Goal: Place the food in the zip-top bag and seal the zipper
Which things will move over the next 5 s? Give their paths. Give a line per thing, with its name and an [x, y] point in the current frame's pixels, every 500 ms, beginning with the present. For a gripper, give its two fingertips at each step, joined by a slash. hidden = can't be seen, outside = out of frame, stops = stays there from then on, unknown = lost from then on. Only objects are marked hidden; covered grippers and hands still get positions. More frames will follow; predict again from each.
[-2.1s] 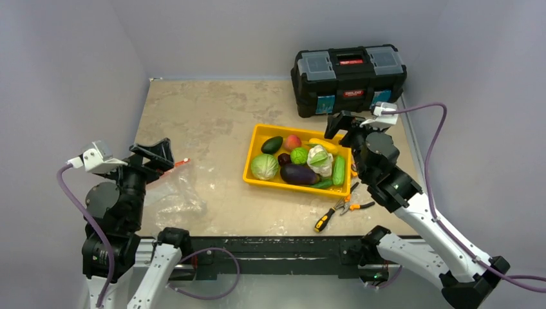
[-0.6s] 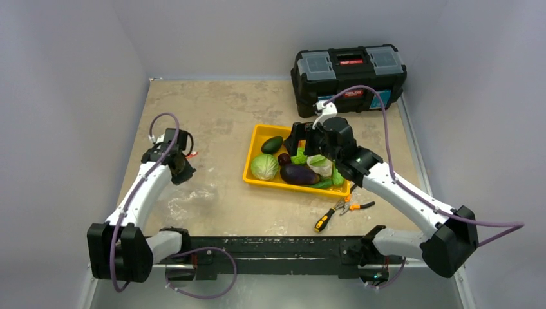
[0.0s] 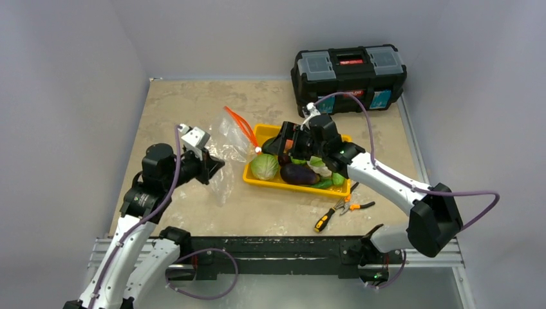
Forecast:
clear zip-top bag with orange zipper: [229, 153] [237, 162] [241, 168] [242, 170] [242, 170] [242, 171] [240, 173] [234, 175] [225, 176] [216, 178] [206, 180]
robot's left gripper: [223, 161]/[223, 162] [230, 171]/[230, 172] [233, 175]/[233, 176] [235, 177]/[235, 177] [235, 177]/[235, 178] [235, 178]/[235, 178] [219, 173]/[234, 179] [213, 173]/[227, 156] [209, 173]/[219, 159] [201, 170]/[202, 168] [179, 170]/[182, 167]
robot's right gripper: [267, 148]/[287, 152] [264, 135]/[281, 141] [254, 139]/[268, 143] [260, 136]/[276, 140] [260, 140]/[271, 144] [250, 152]/[252, 153] [249, 151]/[250, 150] [236, 154]/[238, 153] [226, 161]/[227, 161] [216, 164]/[217, 163] [192, 170]/[193, 170]

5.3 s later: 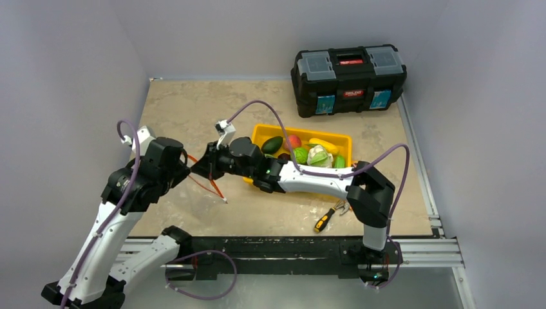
clear zip-top bag with orange zipper: [200, 181] [198, 178] [195, 175] [196, 174] [197, 170] [198, 169] [199, 171] stops
dark purple eggplant: hidden hidden hidden hidden hidden [300, 175] [300, 175] [301, 175] [301, 175] [288, 162] [261, 153]
robot's left gripper: [179, 171]/[185, 167] [181, 156]/[181, 156] [208, 157]/[208, 157] [210, 157]/[210, 157] [211, 146]/[211, 146] [214, 156]/[215, 156] [216, 156]/[217, 156] stops
robot's right gripper: [191, 169]/[192, 169] [197, 164]/[197, 163] [210, 173]/[214, 172] [225, 165]/[241, 160] [267, 171]/[289, 164] [290, 165]/[313, 159] [283, 168]/[297, 157] [285, 173]/[299, 161] [285, 175]/[300, 162] [284, 168]/[298, 157] [272, 135]/[290, 131]

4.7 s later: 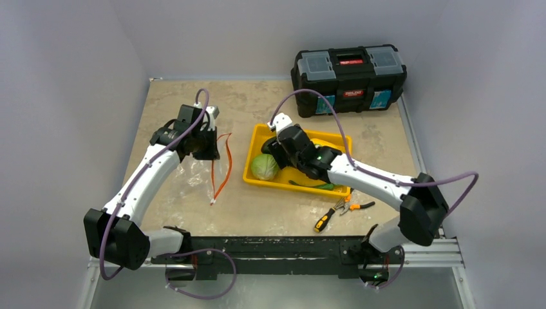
clear zip-top bag with orange zipper: [200, 172] [202, 172] [207, 173] [216, 175] [224, 178] [223, 181] [219, 186] [217, 188] [217, 186] [211, 171] [213, 176]
dark purple eggplant: [280, 154] [248, 153] [232, 151] [230, 152] [235, 165] [232, 179] [219, 198] [216, 200] [216, 196] [215, 175] [218, 181]
robot's left gripper: [218, 157]/[219, 157] [221, 157]/[221, 157] [221, 154]/[222, 154] [221, 160]/[221, 160] [224, 164]/[224, 164] [219, 167]/[220, 167] [219, 167]/[219, 167] [218, 169]/[219, 169] [215, 169]/[216, 169] [207, 174]/[208, 174] [201, 163]/[202, 163]
robot's right gripper: [280, 154]/[296, 144] [258, 132]/[272, 130] [234, 138]/[238, 135] [236, 148]/[241, 140] [235, 155]/[242, 150] [228, 166]/[241, 166] [221, 164]/[244, 160] [229, 173]/[252, 162] [230, 174]/[233, 172] [212, 162]/[213, 161] [208, 157]/[209, 156]

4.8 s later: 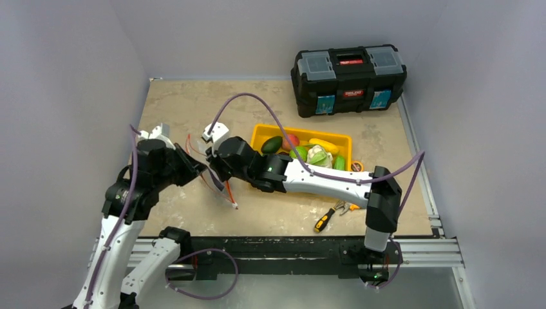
clear zip-top bag with orange zipper: [212, 173] [215, 183] stops
dark purple eggplant: [216, 178] [223, 188] [219, 190] [217, 191] [217, 191] [217, 191] [217, 191] [217, 191] [216, 193] [216, 195] [213, 203]
small round bright green fruit: [299, 155] [299, 155] [299, 155] hidden hidden hidden hidden [280, 144] [246, 158] [210, 172] [215, 176]
robot's left gripper: [205, 167]/[205, 167] [205, 184]/[206, 183] [199, 171]/[200, 171] [201, 175]/[202, 175] [204, 174]/[204, 174] stops
robot's right gripper: [211, 165]/[212, 164] [209, 170]/[210, 169] [209, 172]/[214, 168] [234, 161]/[254, 147] [281, 148]/[297, 145] [287, 156]/[303, 151] [293, 151]/[302, 148] [283, 145]/[292, 142] [224, 169]/[229, 161] [213, 176]/[219, 167] [216, 182]/[223, 173]

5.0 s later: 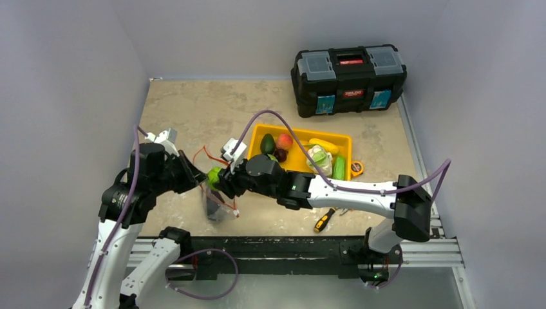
small round bright green fruit: [216, 177] [213, 173] [213, 165] [210, 162] [206, 168] [201, 177] [200, 179] [202, 178] stops
red-orange peach: [285, 142] [285, 142] [285, 142] [285, 142] [285, 142] [285, 142] [285, 142] [285, 142] hidden hidden [286, 125]
robot's right gripper: [215, 183]/[222, 174] [206, 179]/[215, 172] [210, 169]/[221, 165] [206, 161]/[217, 158] [196, 165]/[216, 158] [212, 157]/[228, 147] [265, 138]/[284, 135] [278, 143]/[296, 143] [277, 141]/[294, 141] [279, 142]/[292, 141] [282, 129]/[295, 128]

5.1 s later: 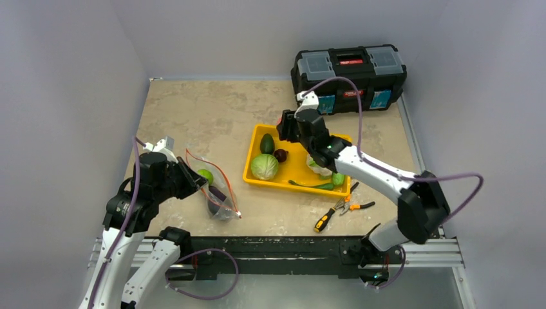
red-orange peach: [286, 125] [225, 175] [218, 181] [219, 174] [214, 179] hidden [215, 188] stops
robot's right gripper: [279, 127]/[292, 126] [221, 186]/[224, 171] [216, 189]/[223, 175] [216, 178]/[225, 164] [210, 184]/[218, 171] [204, 189]/[215, 171] [205, 189]/[217, 168] [215, 178]/[228, 159] [294, 141]/[314, 140] [342, 162]/[351, 165] [334, 163]/[344, 166]

